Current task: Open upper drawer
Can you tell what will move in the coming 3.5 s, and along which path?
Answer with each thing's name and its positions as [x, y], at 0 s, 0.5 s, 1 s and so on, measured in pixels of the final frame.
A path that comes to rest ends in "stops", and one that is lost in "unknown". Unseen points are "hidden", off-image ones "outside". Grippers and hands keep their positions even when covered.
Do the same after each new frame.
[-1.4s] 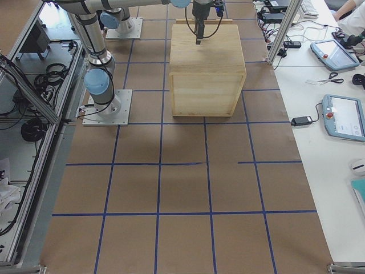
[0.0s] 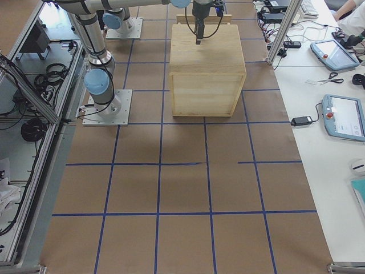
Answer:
wooden upper drawer: [205, 33] [205, 33] [205, 30] [204, 27] [204, 24] [204, 22] stops

